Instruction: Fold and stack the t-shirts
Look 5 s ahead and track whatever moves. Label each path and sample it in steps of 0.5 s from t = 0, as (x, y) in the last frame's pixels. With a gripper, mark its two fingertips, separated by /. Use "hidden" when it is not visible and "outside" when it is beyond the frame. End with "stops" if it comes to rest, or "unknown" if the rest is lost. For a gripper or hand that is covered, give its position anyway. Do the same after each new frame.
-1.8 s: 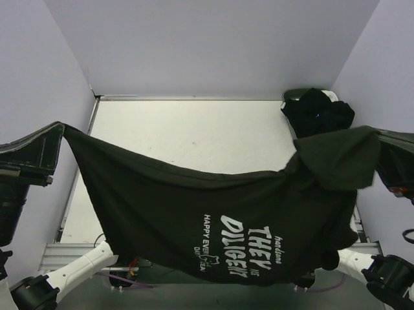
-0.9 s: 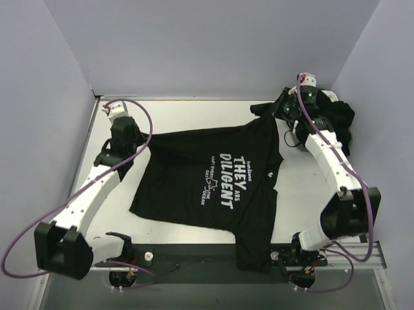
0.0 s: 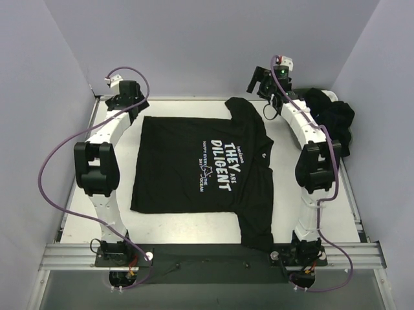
black t-shirt with white lettering: (210, 170) (210, 170) (210, 170) (210, 170) (210, 170) (210, 169) (210, 167) (210, 165) (209, 157) (207, 146) (207, 146)
left gripper: (125, 110)/(148, 105) (146, 132)/(168, 124) (150, 166)/(174, 160) (149, 170)/(175, 163) (150, 154)/(174, 147) (150, 141)/(174, 134) (152, 147)/(176, 141) (154, 154)/(178, 149) (155, 151)/(178, 146) (157, 144)/(180, 140) (187, 172)/(209, 173)
right gripper: (248, 92)/(264, 98) (241, 128)/(261, 132) (244, 152)/(264, 162) (245, 164)/(270, 178) (243, 146)/(265, 155) (240, 130)/(261, 136) (235, 139)/(258, 144) (231, 147)/(255, 153) (230, 144)/(254, 149) (234, 134)/(257, 140) (251, 160)/(271, 167)

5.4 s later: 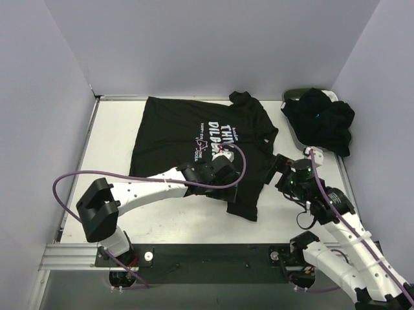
left gripper: (215, 196)/(235, 202) (221, 204)/(240, 209) (228, 210)/(244, 215) (237, 200)/(240, 201) (237, 167)/(240, 167) (215, 166)/(228, 161) (195, 171)/(214, 163) (184, 178)/(203, 169) (182, 180)/(201, 170) stops
right gripper: (266, 183)/(283, 191) (264, 189)/(282, 196) (263, 194)/(281, 202) (261, 197)/(279, 205) (256, 201)/(275, 209) (253, 200)/(271, 206) (243, 189)/(261, 193) (225, 170)/(243, 174) (216, 167)/(234, 171) (220, 170)/(230, 171) (228, 171)/(232, 173)

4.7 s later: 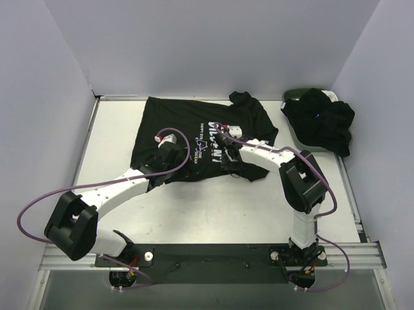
left gripper: (180, 180)/(200, 171) (180, 182)/(199, 174) (178, 184)/(198, 175) (178, 184)/(197, 176) (179, 182)/(199, 174) (180, 177)/(200, 169) (172, 178)/(192, 170) (169, 177)/(190, 169) (168, 178)/(189, 170) (166, 179)/(187, 170) (165, 181)/(186, 171)
right gripper: (224, 169)/(228, 170) (231, 173)/(235, 175) (238, 186)/(242, 188) (241, 189)/(249, 193) (234, 172)/(254, 178) (230, 163)/(252, 169) (228, 152)/(250, 158) (225, 157)/(246, 163) (227, 183)/(242, 188) (224, 191)/(230, 194) (229, 200)/(233, 202)

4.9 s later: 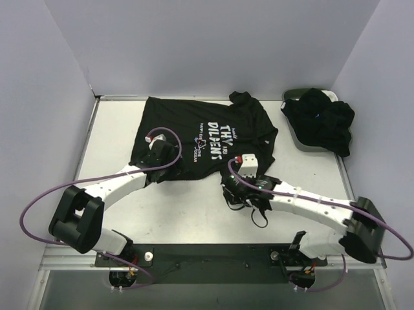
left gripper: (165, 180)/(186, 171) (165, 183)/(188, 172) (166, 183)/(189, 174) (163, 182)/(186, 174) (163, 193)/(191, 187) (164, 197)/(195, 190) (164, 198)/(195, 192) (162, 200)/(193, 194) (163, 200)/(194, 193) (163, 198)/(195, 192) (162, 191)/(192, 184)
right gripper: (227, 198)/(231, 201) (236, 207)/(240, 210) (233, 202)/(246, 211) (219, 194)/(238, 199) (220, 201)/(240, 205) (221, 225)/(241, 226) (221, 223)/(239, 226) (229, 218)/(237, 221) (234, 196)/(238, 198) (237, 138)/(241, 140) (230, 155)/(236, 157)

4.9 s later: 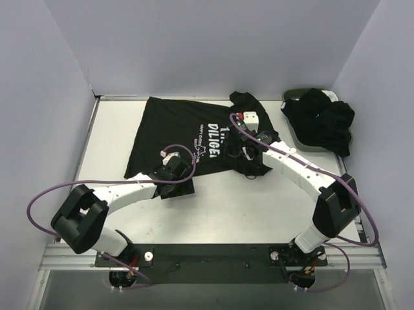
black t-shirt with white lettering: (202, 139) (202, 139) (202, 139) (206, 140) (223, 151) (224, 154) (225, 156) (225, 156) (225, 160) (226, 167) (226, 169)
left gripper: (162, 198)/(195, 192) (162, 170)/(184, 160) (154, 168)/(177, 158) (151, 172)/(173, 160) (150, 177)/(170, 164) (150, 173)/(170, 159) (151, 169)/(171, 154) (150, 168)/(170, 154) (149, 170)/(169, 157) (148, 176)/(168, 164) (155, 176)/(175, 165)
right gripper: (229, 153)/(234, 155) (233, 159)/(244, 163) (235, 166)/(249, 169) (248, 172)/(253, 174) (283, 191)/(287, 194) (270, 186)/(280, 190) (256, 180)/(272, 185) (257, 178)/(266, 181) (260, 194)/(264, 196) (262, 225)/(266, 228) (244, 217)/(257, 226)

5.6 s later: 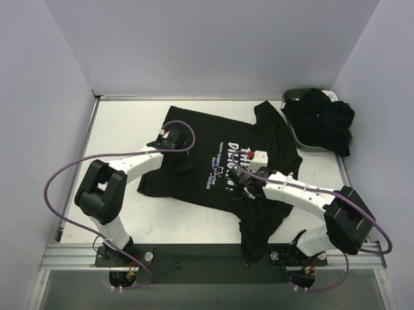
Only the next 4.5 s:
black t-shirt with white lettering: (226, 169) (226, 169) (225, 168) (216, 160) (211, 158) stops
left gripper: (171, 173)/(193, 167) (168, 144)/(190, 139) (167, 136)/(188, 130) (154, 134)/(174, 126) (146, 137)/(165, 127) (132, 147)/(151, 134) (126, 183)/(147, 164) (122, 203)/(145, 179) (121, 209)/(141, 185) (121, 203)/(134, 185)
right gripper: (230, 192)/(248, 201) (241, 154)/(262, 161) (240, 140)/(262, 147) (231, 126)/(253, 132) (227, 123)/(250, 130) (239, 140)/(259, 148) (239, 180)/(258, 183) (240, 196)/(258, 199) (241, 200)/(259, 203) (240, 203)/(259, 206)

